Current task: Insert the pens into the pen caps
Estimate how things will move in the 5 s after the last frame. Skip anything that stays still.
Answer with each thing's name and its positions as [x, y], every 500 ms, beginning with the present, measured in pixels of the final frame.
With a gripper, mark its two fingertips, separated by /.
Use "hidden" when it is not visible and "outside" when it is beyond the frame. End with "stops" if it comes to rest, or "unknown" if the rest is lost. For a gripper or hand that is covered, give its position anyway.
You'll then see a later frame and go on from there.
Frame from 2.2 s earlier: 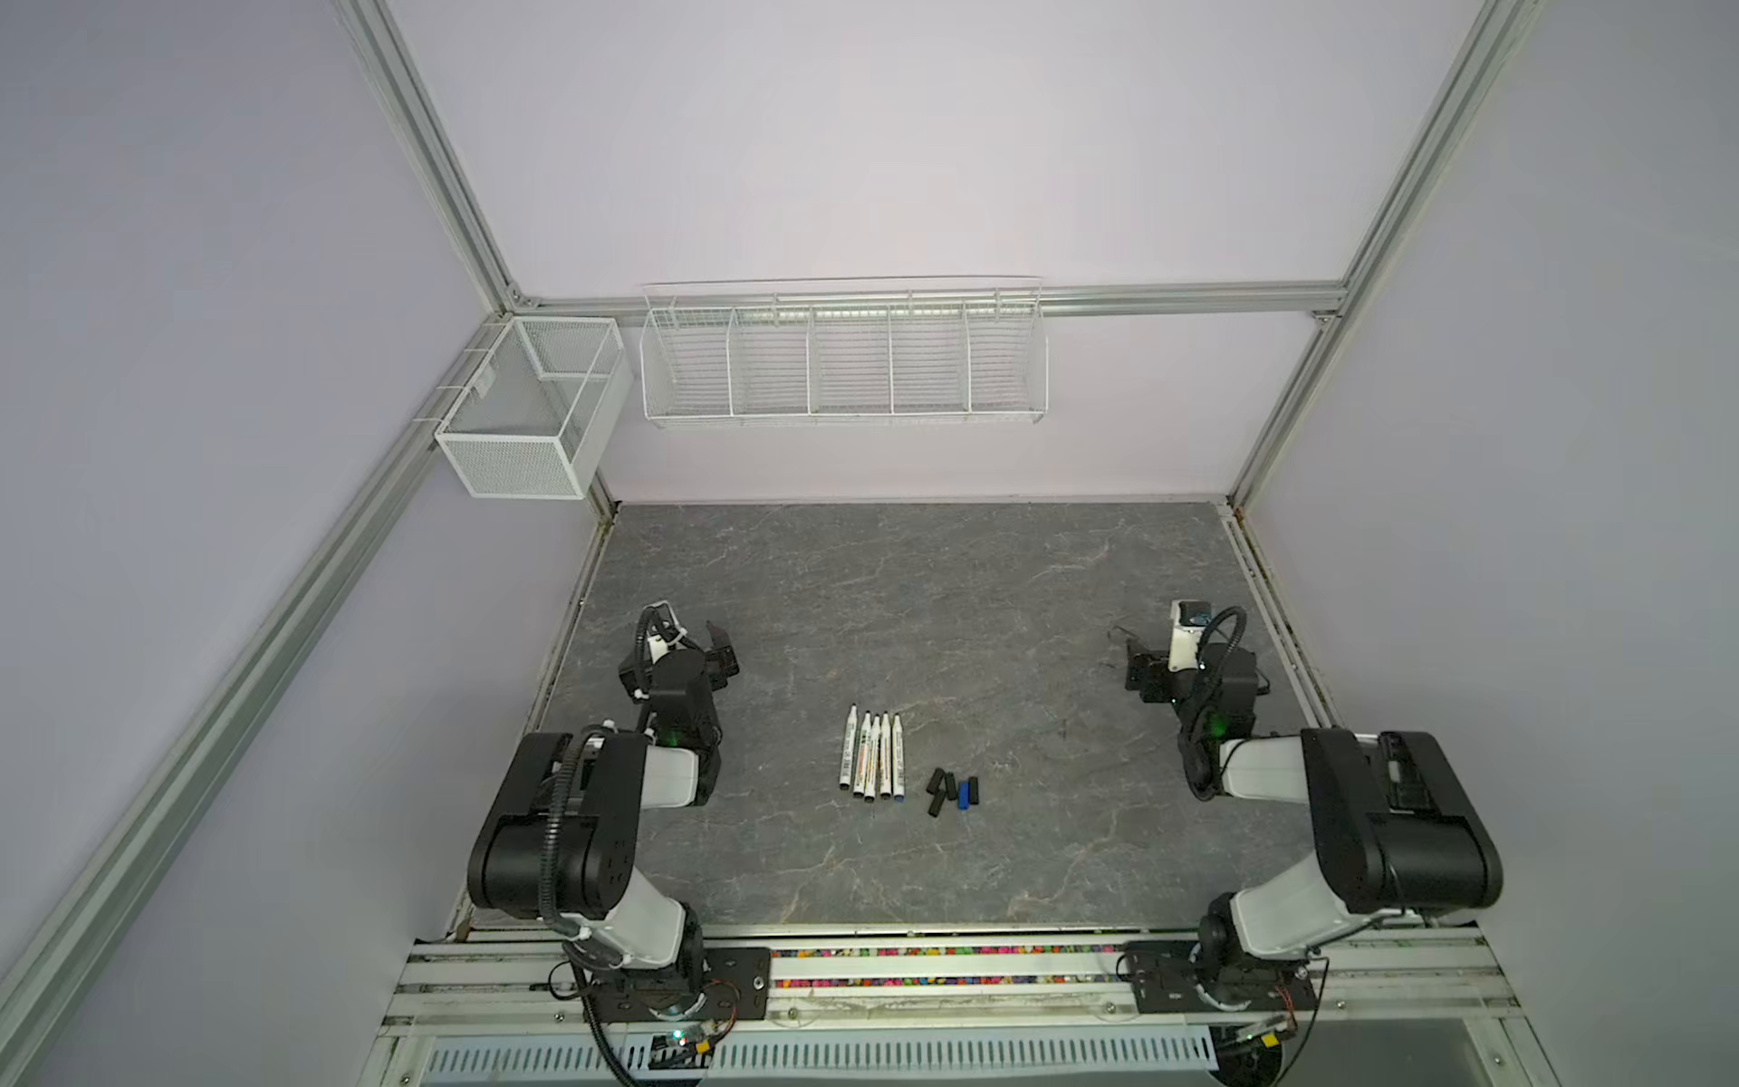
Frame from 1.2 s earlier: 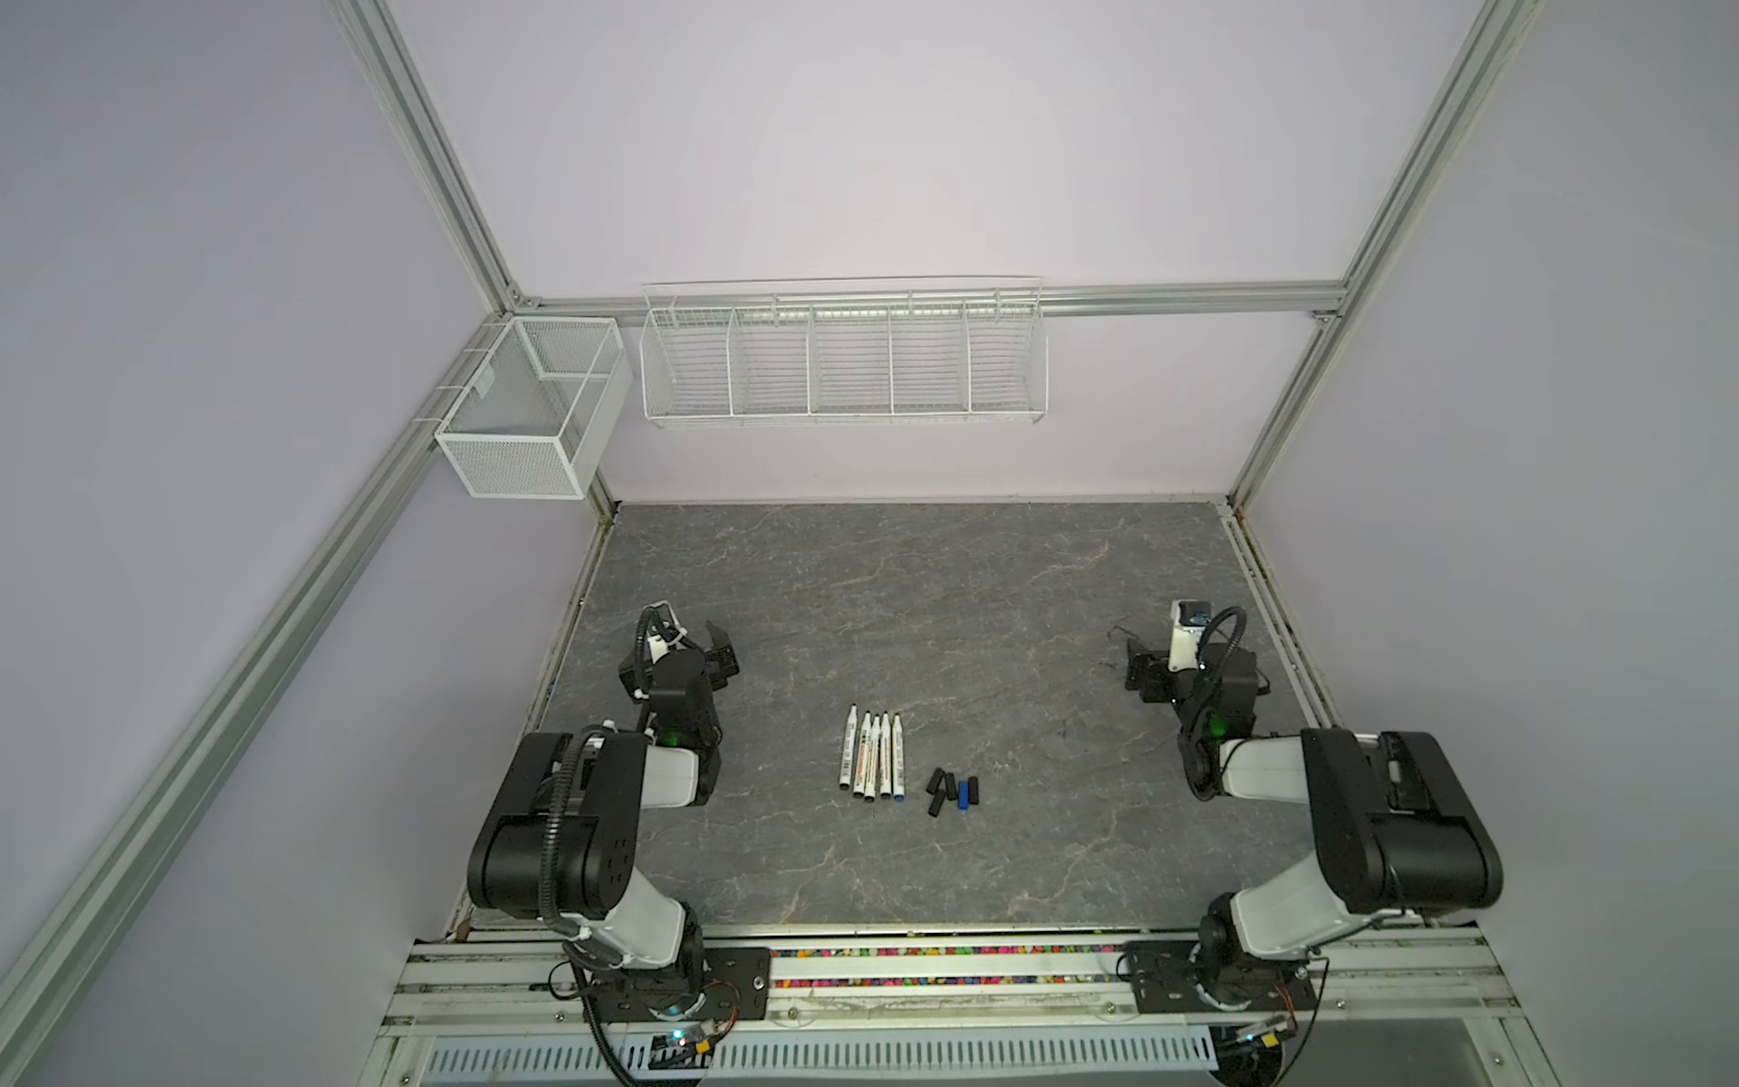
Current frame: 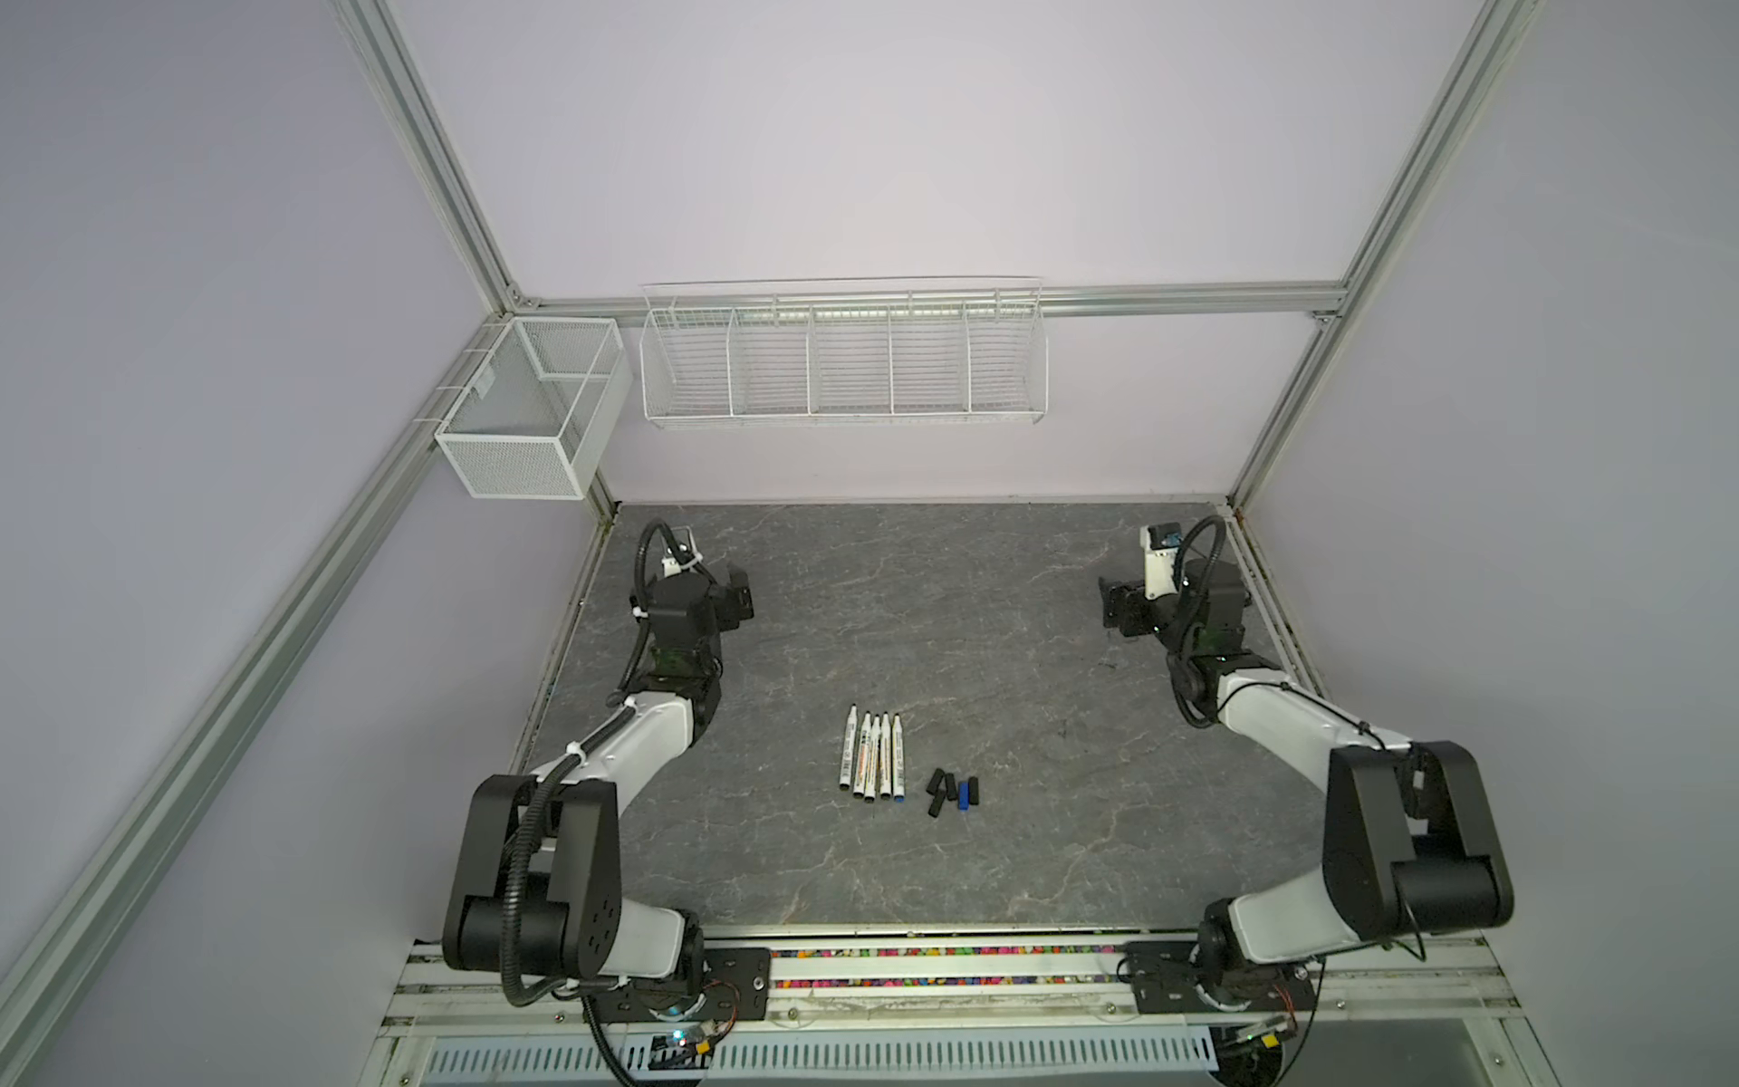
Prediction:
white marker pen: [848, 747] [848, 747] [848, 747] [848, 747] [848, 746] [859, 726] [894, 665] [917, 637] [931, 649] stops
left gripper: [668, 571]/[736, 565] [805, 664]/[850, 663] [833, 727]/[869, 727] [834, 742]/[865, 742] [839, 746]/[863, 746] [853, 726]/[867, 727] [890, 663]/[900, 669] [917, 630]/[919, 644] [931, 641]/[934, 655] [937, 641]/[940, 655] [945, 639]/[948, 652]
right gripper: [1103, 579]/[1171, 576] [1016, 563]/[1073, 562] [993, 569]/[1048, 566] [994, 571]/[1049, 568] [999, 570]/[1053, 567] [997, 573]/[1042, 579] [952, 605]/[974, 629] [931, 612]/[957, 633] stops

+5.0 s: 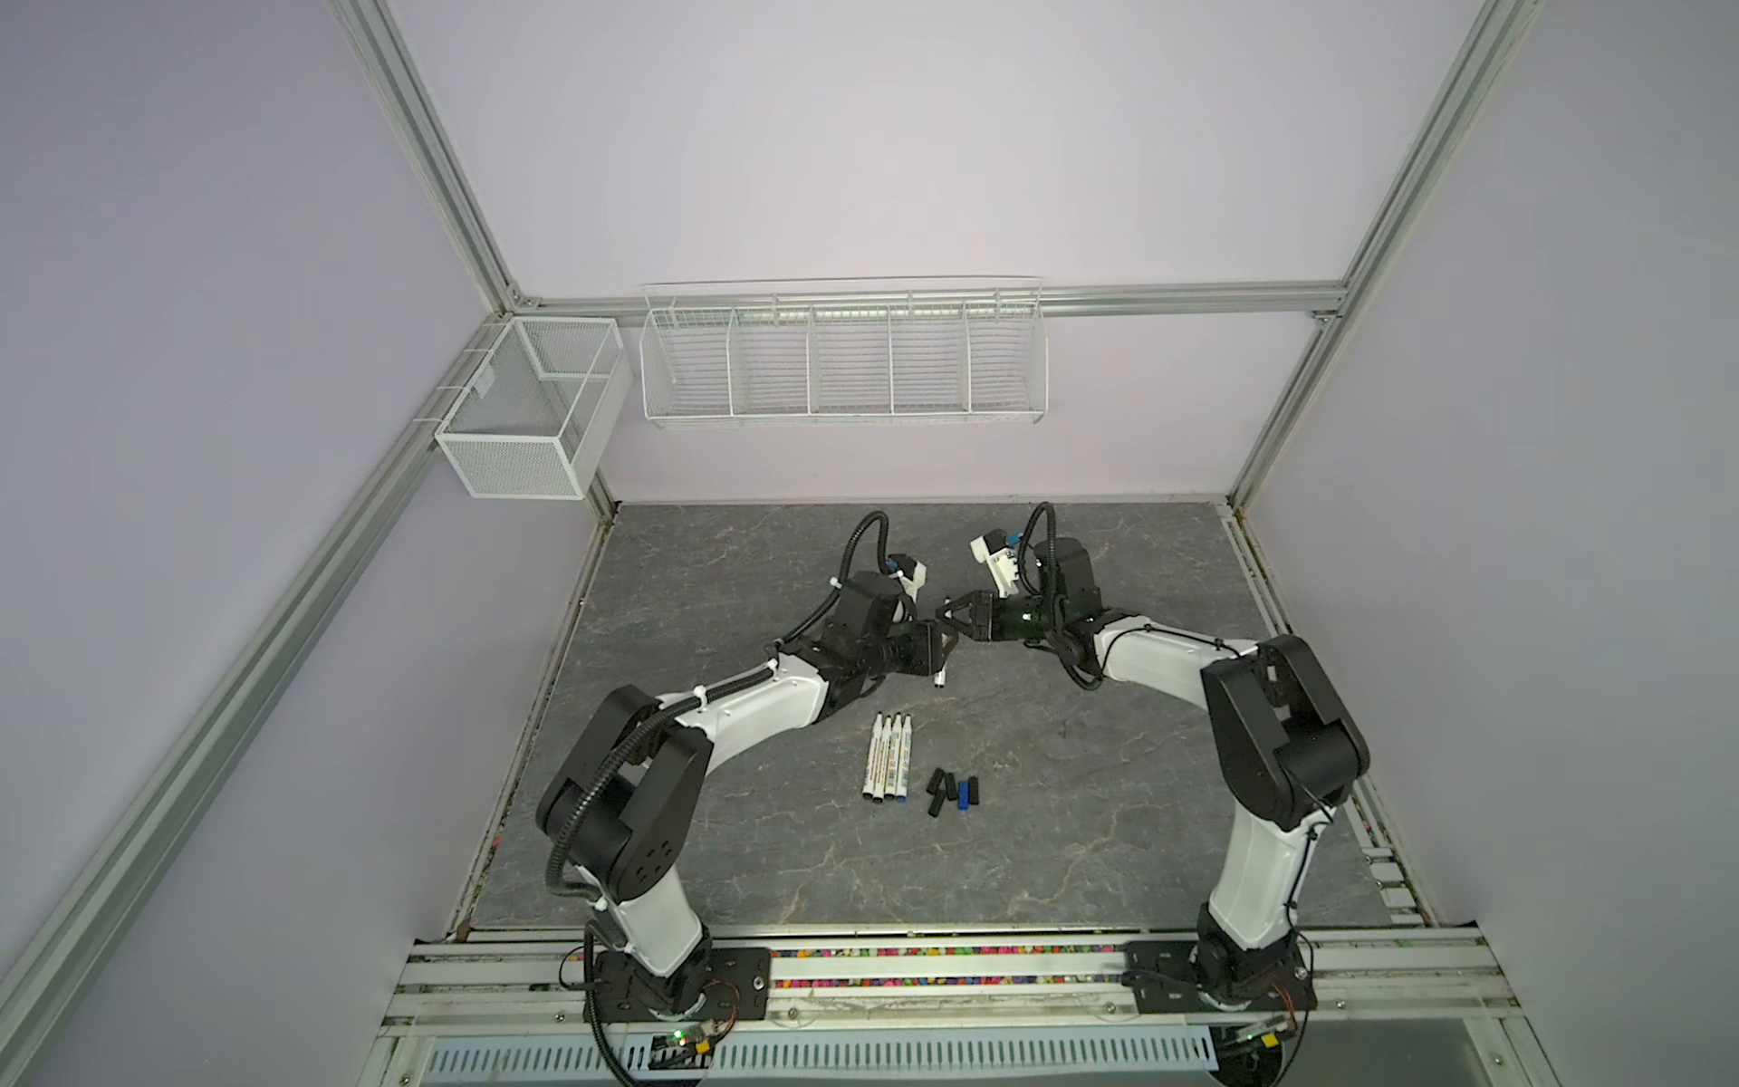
white marker pen: [943, 647] [951, 633] [948, 630] [916, 626] [883, 622] [867, 622] [860, 622] [850, 622] [848, 622] [853, 624] [878, 635]
black pen cap: [973, 791] [973, 791] [973, 791] [973, 791] [973, 791] [973, 791] [974, 791] [976, 790] [980, 782] [991, 752] [1001, 664]
left gripper: [945, 639]/[948, 652] [951, 633]/[959, 641] [948, 633]/[959, 641] [913, 630]/[925, 635] [878, 628]/[891, 628] [861, 630]/[875, 630] [855, 630]/[868, 630] [844, 630]/[858, 630] [842, 630]/[856, 630] [847, 633]/[861, 633] [872, 643]/[886, 644]
right gripper: [940, 609]/[951, 625] [948, 598]/[959, 611] [951, 595]/[959, 609] [958, 645]/[973, 663] [965, 696]/[986, 717] [967, 772]/[992, 791] [967, 776]/[987, 790] [966, 780]/[984, 786] [972, 778]/[988, 777] [981, 751]/[997, 748] [994, 662]/[1007, 668]

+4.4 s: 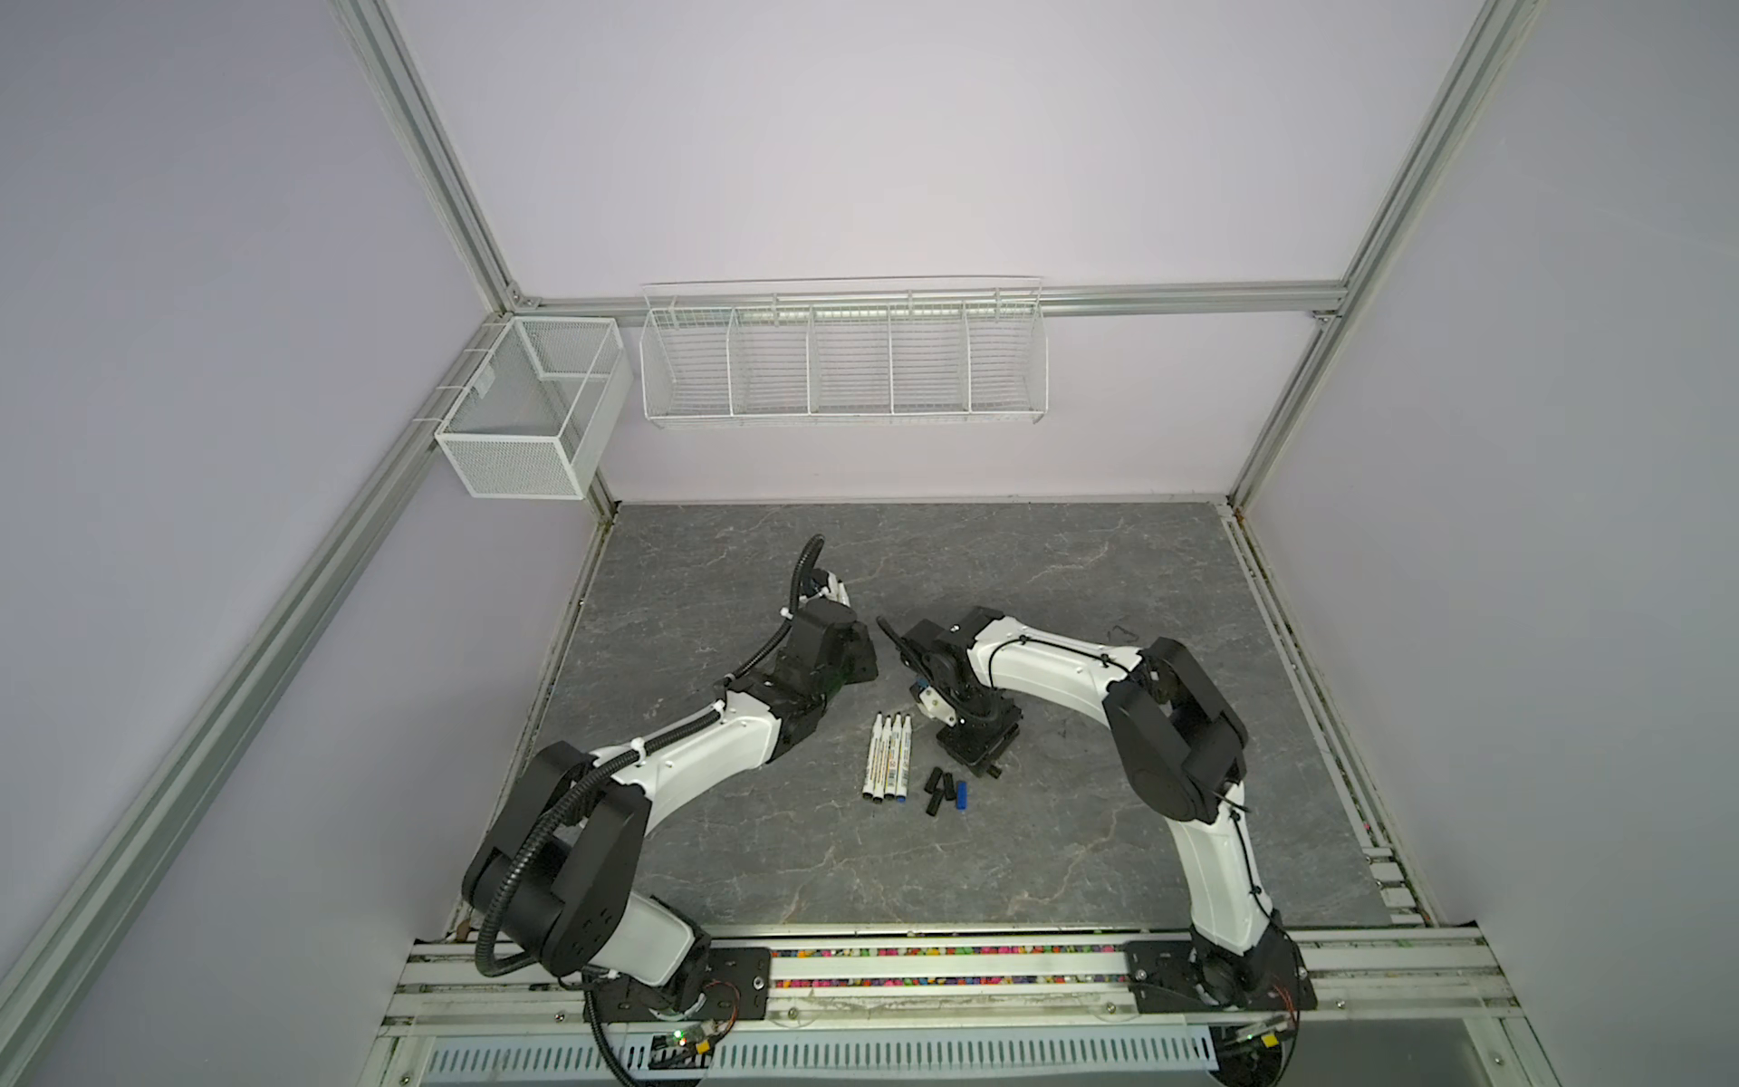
white marker pen: [848, 622] [873, 633] [900, 642] [943, 647] [945, 651] [945, 652] [947, 655] stops
black pen cap: [989, 769] [999, 682] [1002, 604] [959, 592] [961, 597] [960, 601] [959, 608] [961, 608] [962, 609] [962, 614] [948, 617]
left gripper: [842, 630]/[856, 630] [867, 641]/[881, 642] [894, 650]/[908, 653] [937, 655]/[954, 663] stops
right gripper: [978, 769]/[995, 764] [991, 680]/[1005, 684] [997, 601]/[1007, 612] [956, 587]/[962, 598] [959, 592]/[964, 602] [956, 596]/[963, 607] [954, 603]/[962, 614] [955, 603]/[964, 614] [956, 603]/[965, 614] [956, 608]/[965, 619] [943, 611]/[951, 622]

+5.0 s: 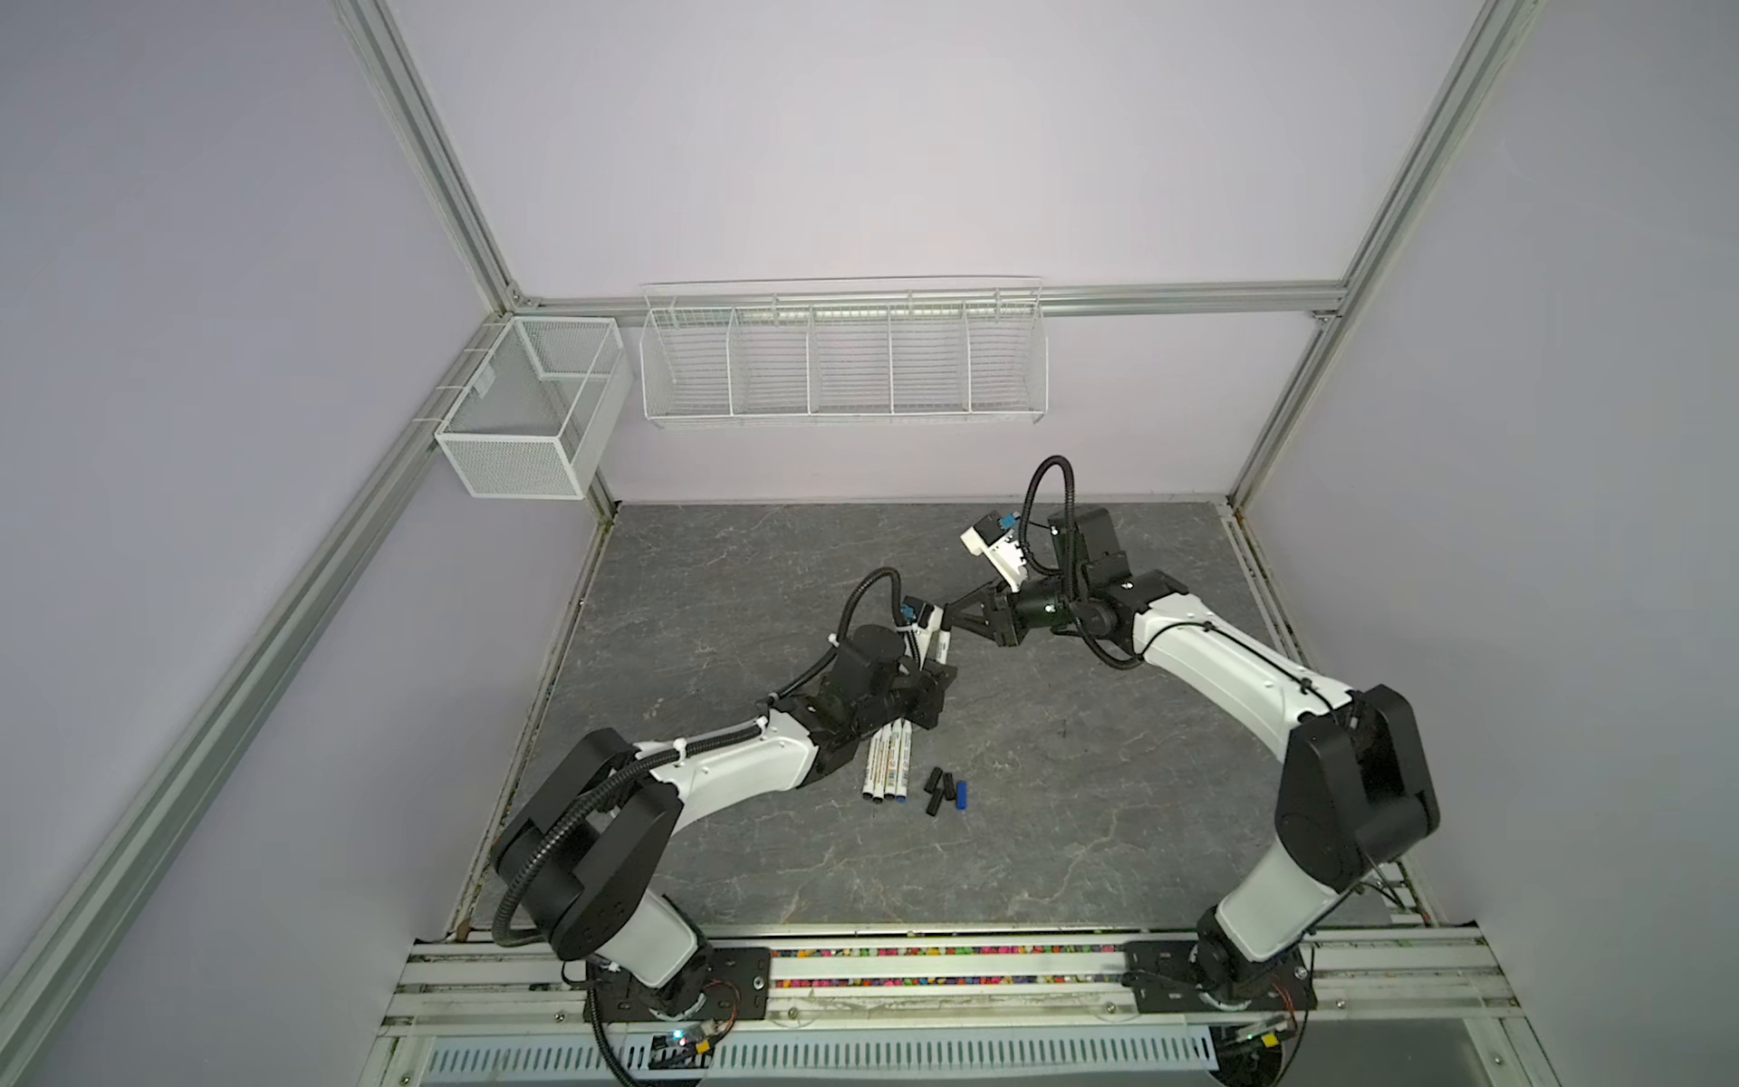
left gripper: [935, 666]/[954, 671] [929, 671]/[947, 677] [924, 677]/[940, 682] [924, 674]/[940, 679] [922, 657]/[938, 662] [937, 648]/[956, 651] [954, 658]/[973, 660] [953, 657]/[972, 660] [944, 654]/[963, 658] [940, 637]/[958, 639] [940, 632]/[956, 636]
right gripper: [943, 611]/[951, 622] [941, 611]/[950, 622] [940, 611]/[948, 622] [940, 609]/[948, 622] [953, 630]/[963, 644] [966, 603]/[980, 622] [953, 601]/[970, 619] [950, 600]/[966, 616] [945, 597]/[958, 611] [942, 577]/[952, 592] [940, 574]/[952, 589]

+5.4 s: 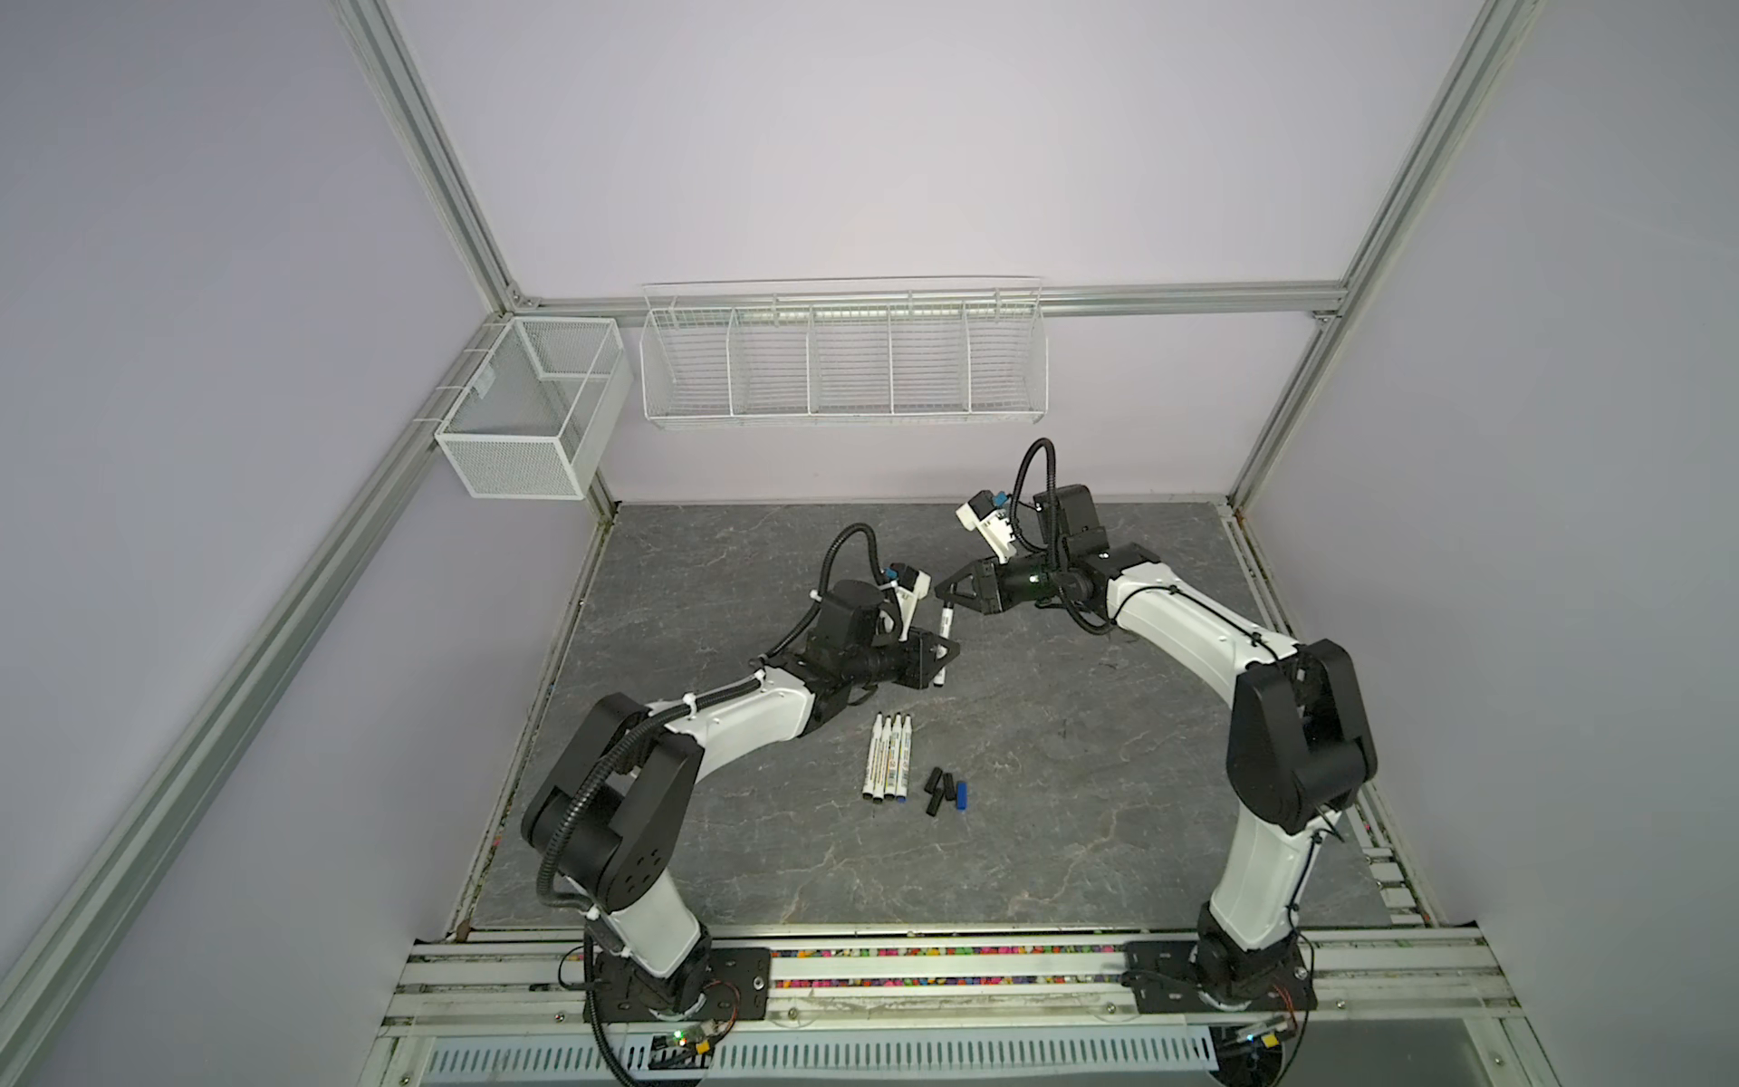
white marker pen: [943, 644] [959, 652] [943, 663] [941, 669] [951, 677] [961, 679] [971, 688] [985, 691] [994, 677] [994, 659] [986, 647]
black pen cap: [951, 595] [956, 603] [929, 614] [929, 620] [945, 628] [961, 630] [974, 639] [991, 642] [1006, 628] [1010, 613] [1002, 602]
left gripper: [943, 641]/[956, 649] [959, 649]/[973, 658] [935, 636]/[948, 647] [931, 638]/[944, 649] [945, 643]/[959, 651] [959, 642]/[972, 651] [967, 641]/[978, 651] [981, 638]/[986, 652] [991, 646]/[999, 657] stops
right gripper: [940, 587]/[954, 601] [945, 595]/[959, 609] [916, 609]/[932, 620] [918, 615]/[934, 625] [934, 620]/[949, 633] [950, 622]/[964, 635] [964, 630]/[978, 644] [982, 634]/[996, 648] [995, 620]/[1009, 634] [1000, 603]/[1013, 618] [994, 592]/[1006, 608]

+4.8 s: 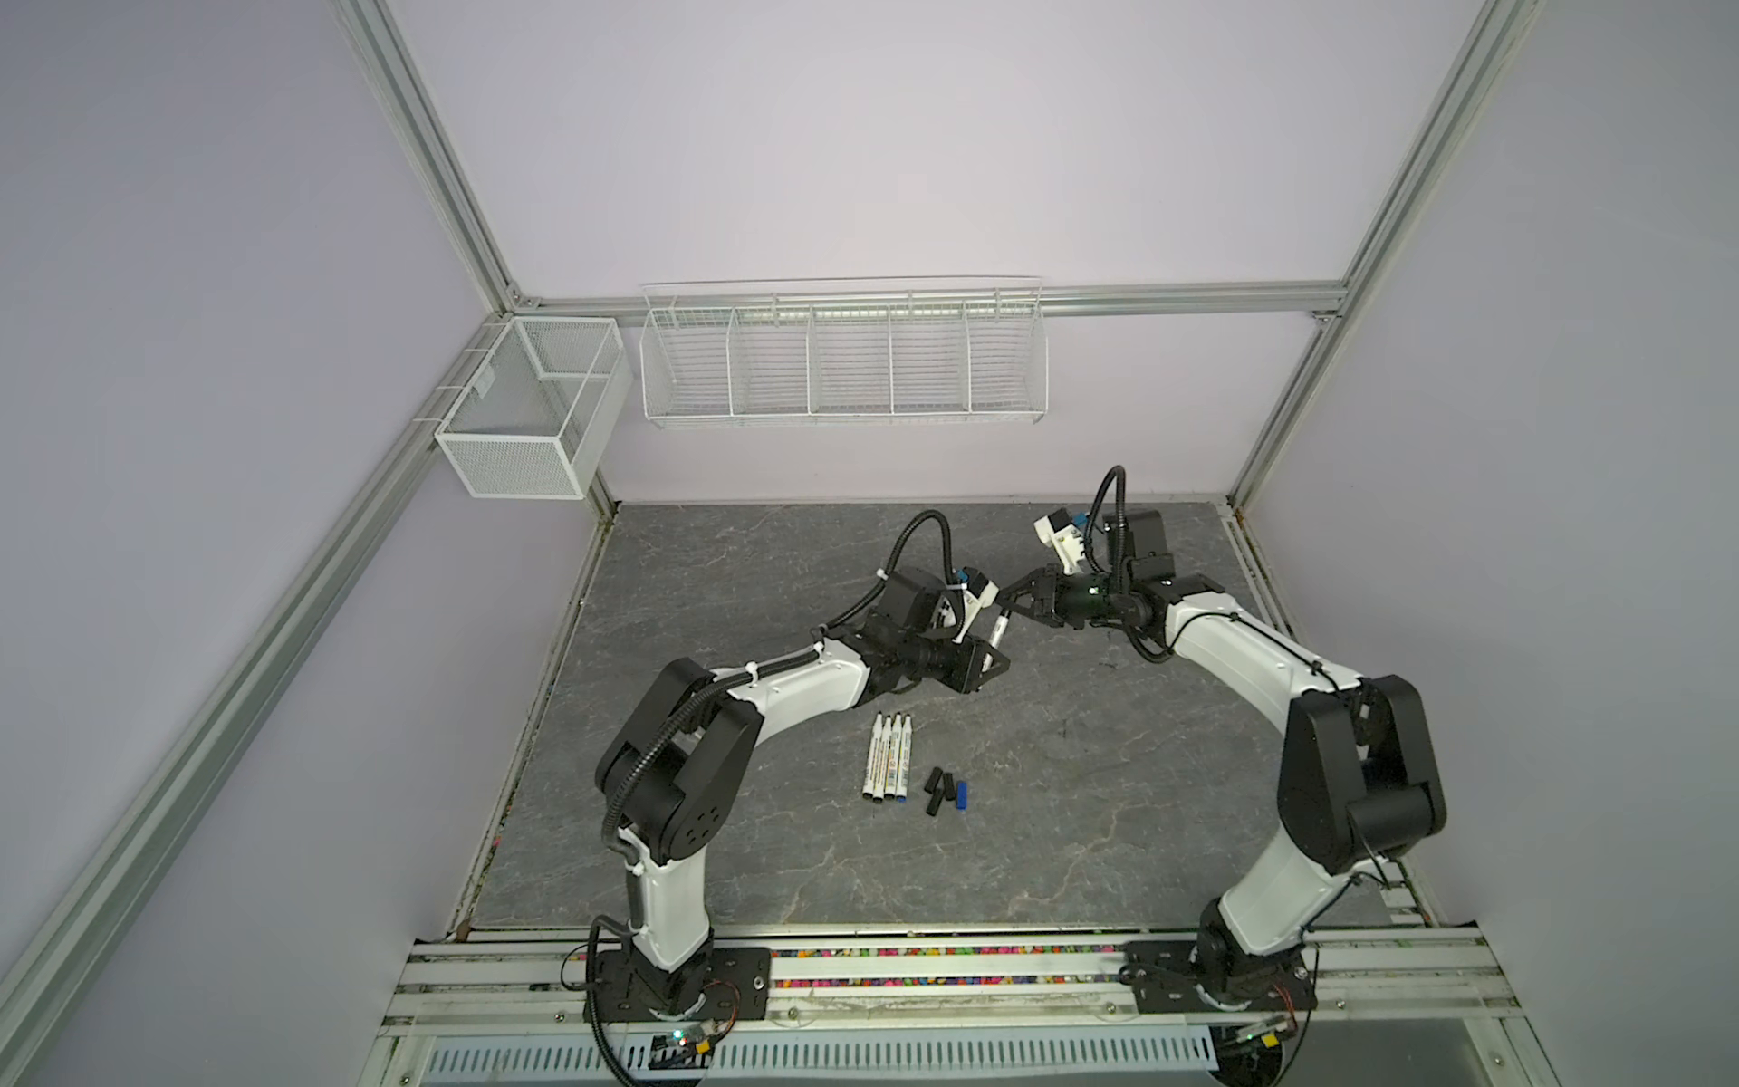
white marker pen: [989, 649] [981, 644] [965, 638] [945, 634] [942, 633] [950, 632] [959, 631] [940, 633] [905, 638] stops
black pen cap: [1008, 606] [993, 596] [972, 589] [952, 585] [951, 584] [961, 583] [971, 582] hidden hidden hidden hidden
left gripper: [989, 652]/[1005, 663] [981, 646]/[998, 655] [967, 641]/[983, 649] [948, 634]/[966, 642] [943, 629]/[962, 638] [949, 628]/[966, 636] [954, 626]/[971, 634] [935, 633]/[950, 638] [899, 646]/[913, 646] [888, 649]/[908, 649] [884, 655]/[908, 655]
right gripper: [1000, 595]/[1013, 611] [984, 587]/[996, 602] [962, 581]/[974, 595] [941, 577]/[955, 591] [943, 588]/[956, 602] [956, 608]/[970, 623] [970, 628]/[984, 644] [988, 632]/[1007, 649] [1009, 625]/[1036, 644] [1022, 617]/[1049, 639] [1022, 617]/[1049, 639]

